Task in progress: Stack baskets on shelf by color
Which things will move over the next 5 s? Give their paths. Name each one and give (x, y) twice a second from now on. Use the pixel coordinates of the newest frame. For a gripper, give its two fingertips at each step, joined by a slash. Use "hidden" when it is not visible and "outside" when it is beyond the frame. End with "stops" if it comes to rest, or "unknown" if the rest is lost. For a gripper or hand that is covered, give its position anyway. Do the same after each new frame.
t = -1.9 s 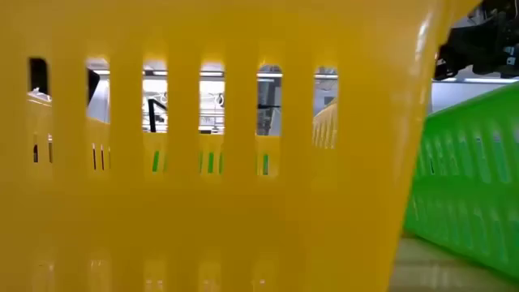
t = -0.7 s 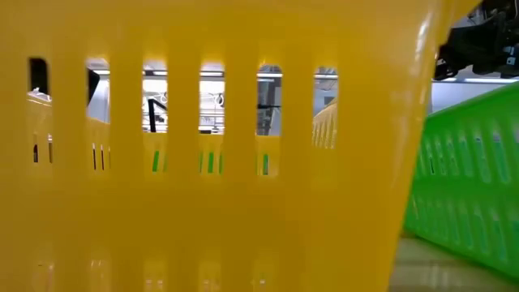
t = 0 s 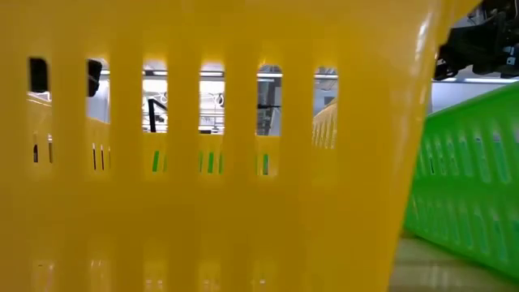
left gripper: (89, 96)/(77, 96) (92, 82)/(79, 81) outside outside outside outside outside outside outside outside outside
right gripper: (436, 79)/(430, 75) (436, 81)/(430, 76) (440, 82)/(433, 78) outside outside (434, 67)/(423, 65) (448, 101)/(436, 94) (453, 130)/(437, 127) (456, 156)/(438, 154) (441, 165)/(433, 163) (438, 166)/(431, 165)

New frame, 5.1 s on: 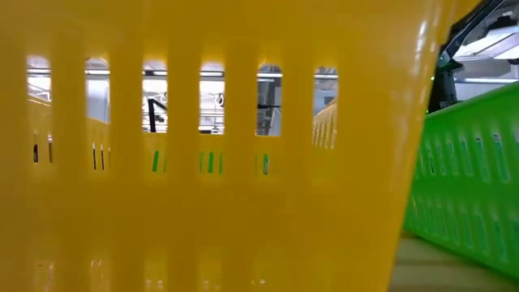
black slotted basket: hidden hidden hidden hidden (277, 116) (277, 123) (277, 130) hidden hidden hidden hidden
right gripper: (438, 166)/(431, 165) (415, 126)/(409, 124) outside outside (298, 115)/(295, 112) (297, 122)/(294, 119) (296, 129)/(292, 127) (298, 136)/(293, 134) (302, 142)/(295, 140) (307, 148)/(297, 146) (309, 148)/(296, 146)

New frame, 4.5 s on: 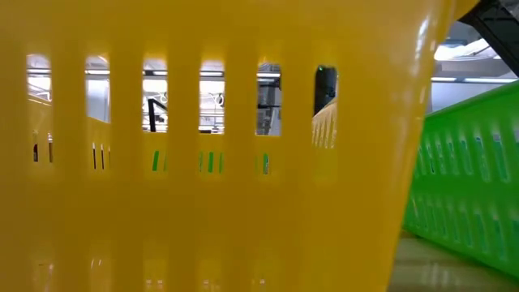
right gripper: (307, 148)/(297, 146) (309, 148)/(296, 146) (311, 148)/(296, 146) (311, 146)/(295, 145) (308, 143)/(293, 141) (305, 139)/(291, 138) (304, 138)/(290, 137) (301, 140)/(288, 138) (298, 142)/(287, 141) (295, 144)/(286, 142) (293, 145)/(284, 144)

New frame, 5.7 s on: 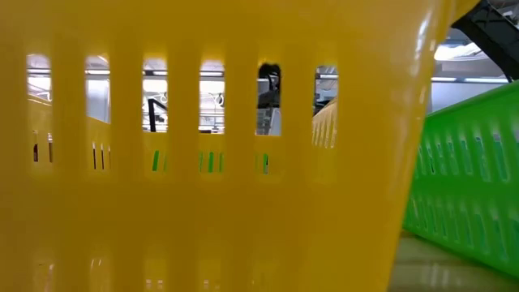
right gripper: (292, 146)/(284, 144) (292, 146)/(284, 144) (292, 146)/(284, 144) (296, 148)/(286, 146) (296, 148)/(286, 146) (299, 147)/(288, 145) (303, 144)/(290, 142) (306, 130)/(292, 128) (309, 114)/(297, 111) (308, 111)/(297, 108) (303, 114)/(293, 111)

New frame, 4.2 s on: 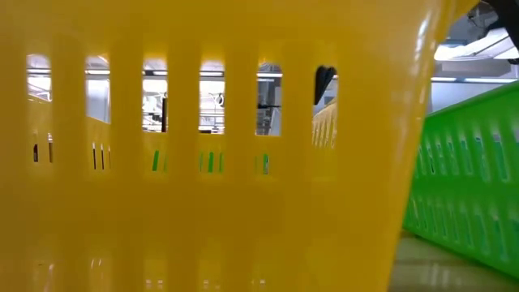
left gripper: outside outside outside outside outside outside outside outside outside (100, 128)/(113, 127) (99, 148)/(115, 148)
right gripper: (311, 109)/(300, 105) (306, 112)/(295, 109) (301, 116)/(291, 113) (300, 115)/(289, 113) (307, 110)/(296, 107) (308, 91)/(297, 88) outside outside outside outside outside

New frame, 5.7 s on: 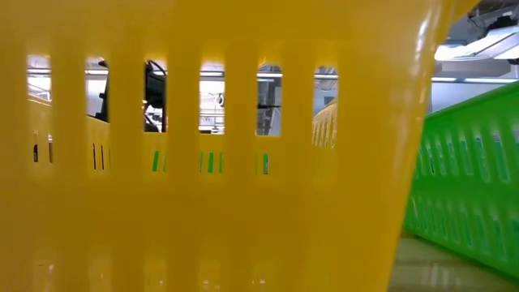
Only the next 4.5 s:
black slotted basket: hidden hidden (114, 57) (107, 53) hidden hidden hidden (310, 92) (311, 101) (309, 112)
left gripper: (112, 161)/(118, 161) (115, 116)/(120, 116) (117, 71)/(122, 71) (115, 47)/(120, 47) outside outside outside (296, 97)/(300, 93) (294, 107)/(298, 103) (289, 121)/(294, 117)

